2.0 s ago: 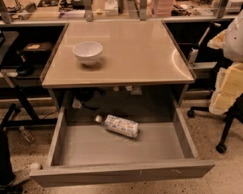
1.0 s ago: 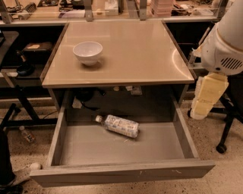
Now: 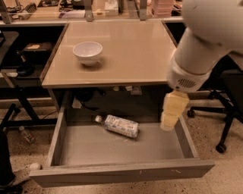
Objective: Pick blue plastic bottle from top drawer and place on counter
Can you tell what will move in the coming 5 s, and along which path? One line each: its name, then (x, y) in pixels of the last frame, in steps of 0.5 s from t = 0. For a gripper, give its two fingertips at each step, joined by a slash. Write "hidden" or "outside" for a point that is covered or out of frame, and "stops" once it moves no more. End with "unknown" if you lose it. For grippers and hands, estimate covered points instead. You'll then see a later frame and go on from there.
robot gripper with yellow fingers: (166, 128)/(171, 72) (143, 133)/(151, 85) (129, 136)/(138, 92) (129, 138)/(138, 95) (119, 140)/(128, 100) (110, 142)/(120, 104) (109, 141)/(118, 107) (110, 142)/(120, 109) (112, 142)/(122, 111) (113, 147)/(123, 115) (115, 147)/(123, 119)

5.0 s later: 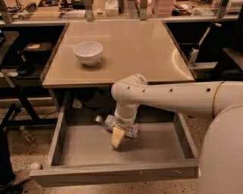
plastic bottle with blue label: (118, 125) (118, 127) (118, 130) (123, 127) (127, 118) (130, 107) (134, 96) (133, 80) (132, 64) (135, 62) (139, 61)
robot gripper with yellow fingers: (115, 147)/(123, 119) (118, 140)/(123, 122) (118, 141)/(123, 127) (122, 138)/(128, 123) (126, 131)/(131, 114) (129, 121)/(135, 103) (132, 110)/(139, 91) (132, 94)/(138, 75) (131, 77)/(137, 59) (134, 74)/(140, 58) (137, 71)/(144, 56)

